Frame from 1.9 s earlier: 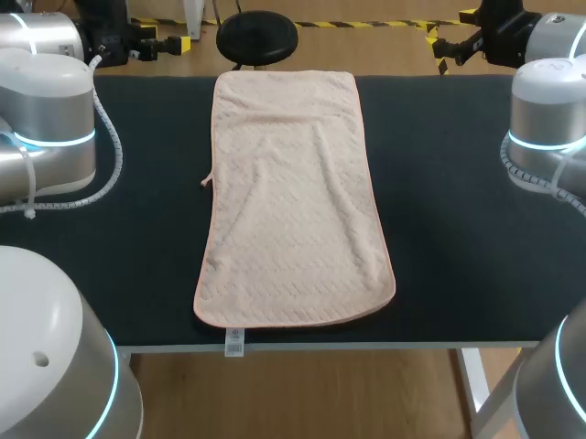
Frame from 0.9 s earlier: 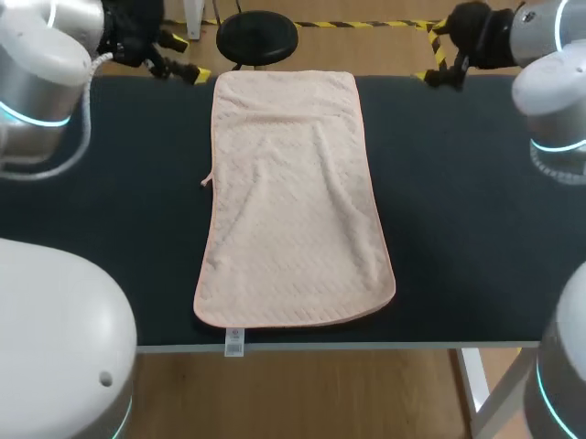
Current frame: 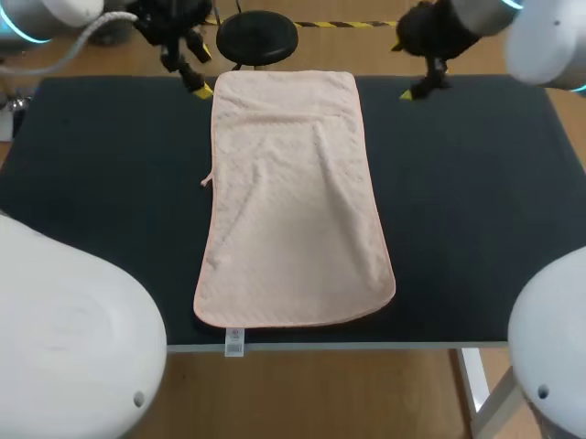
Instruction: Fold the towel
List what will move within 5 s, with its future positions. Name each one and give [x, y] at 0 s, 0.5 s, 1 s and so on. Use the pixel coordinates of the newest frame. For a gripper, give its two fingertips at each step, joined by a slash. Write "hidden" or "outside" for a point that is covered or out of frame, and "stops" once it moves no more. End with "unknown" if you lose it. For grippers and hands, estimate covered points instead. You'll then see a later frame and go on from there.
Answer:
robot's left gripper: [211, 64]/[212, 94] [224, 80]/[225, 111] [235, 110]/[236, 139] [236, 136]/[236, 162] [234, 148]/[233, 173] [233, 158]/[230, 184] [232, 159]/[230, 186] [231, 161]/[229, 188] [232, 172]/[232, 182] [231, 174]/[231, 175] [226, 174]/[226, 174]
robot's right gripper: [400, 99]/[391, 58] [385, 121]/[379, 86] [368, 145]/[365, 111] [367, 168]/[363, 137] [361, 178]/[357, 148] [360, 183]/[357, 154] [358, 183]/[355, 154] [358, 186]/[355, 157] [358, 188]/[355, 160] [354, 169]/[354, 163] [358, 176]/[357, 168]

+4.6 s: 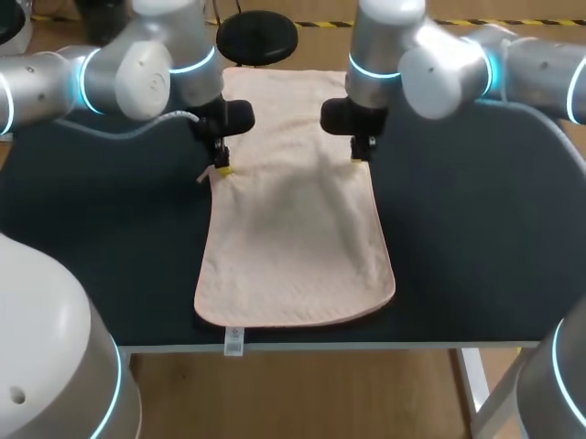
pink towel: [291, 200] [291, 201] [291, 201] [292, 198] [293, 194] [295, 163] [298, 112] [300, 61] [302, 56] [304, 62] [305, 73]
robot's left gripper: [230, 173]/[230, 173] [226, 174]/[226, 175] [228, 174]/[228, 175] [230, 173]/[230, 174] [225, 153]/[225, 154] [214, 124]/[214, 124] [215, 49]/[215, 50] outside outside outside [220, 2]/[220, 3]
robot's right gripper: [355, 166]/[355, 164] [357, 179]/[356, 167] [357, 188]/[355, 167] [358, 174]/[358, 173] [366, 155]/[366, 154] [377, 120]/[376, 120] [386, 58]/[386, 57] outside outside outside [396, 17]/[395, 16]

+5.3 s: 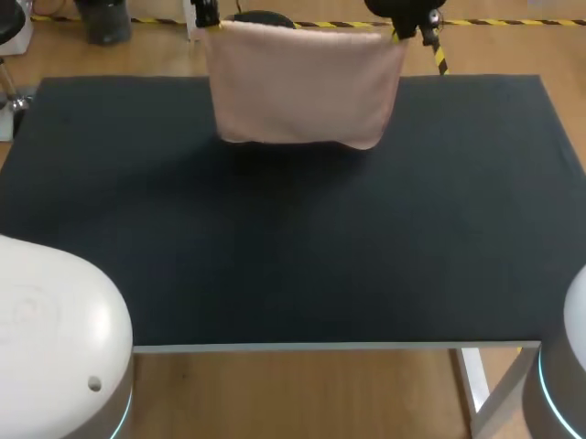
pink towel: [304, 84] [301, 108] [301, 129] [301, 150] [302, 168] [301, 172] [299, 174] stops
robot's left gripper: [219, 29]/[219, 30] [216, 63]/[216, 64] [214, 85]/[214, 86] [211, 114]/[211, 114] [227, 127]/[227, 127] [228, 135]/[228, 135] [228, 140]/[228, 140] [230, 145]/[230, 146] [228, 147]/[228, 147] [228, 146]/[228, 147] [224, 136]/[227, 152]
robot's right gripper: [394, 44]/[394, 44] [393, 69]/[392, 68] [394, 95]/[394, 95] [394, 119]/[394, 118] [386, 129]/[385, 128] [379, 132]/[378, 131] [376, 139]/[376, 138] [370, 145]/[370, 144] [374, 146]/[374, 146] [372, 145]/[372, 145] [375, 148]/[373, 128]

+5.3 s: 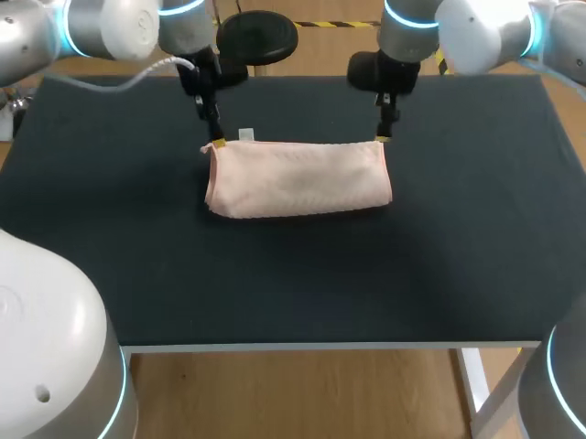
robot's left gripper: [218, 120]/[223, 146] [207, 89]/[206, 120] [170, 96]/[168, 127] [166, 101]/[163, 133] stops
robot's right gripper: [379, 142]/[379, 112] [391, 132]/[386, 96] [394, 132]/[390, 96] [395, 133]/[389, 95] [395, 102]/[396, 64] [427, 86]/[442, 59] [417, 121]/[440, 108] [400, 140]/[423, 146] [388, 156]/[406, 176] [380, 150]/[399, 170] [369, 150]/[390, 168]

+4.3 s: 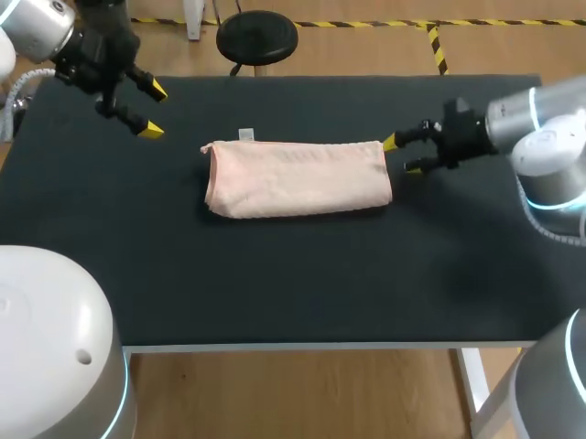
pink towel: [298, 178] [298, 178] [298, 178] [298, 178] [298, 178] [298, 178] [295, 176] [284, 174] [264, 174] [254, 174] [253, 176]
robot's right gripper: [382, 149]/[401, 168] [373, 150]/[393, 168] [366, 152]/[387, 171] [361, 155]/[381, 174] [356, 156]/[375, 176] [349, 160]/[368, 180] [352, 161]/[360, 167] [323, 143]/[325, 144] [264, 148]/[266, 147] [236, 153]/[238, 153] [225, 159]/[235, 157]

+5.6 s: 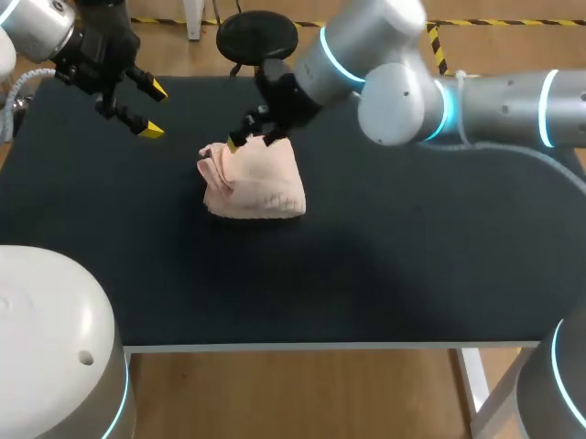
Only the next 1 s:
robot's right gripper: [230, 151]/[261, 145] [261, 164]/[272, 162] [247, 194]/[247, 194]

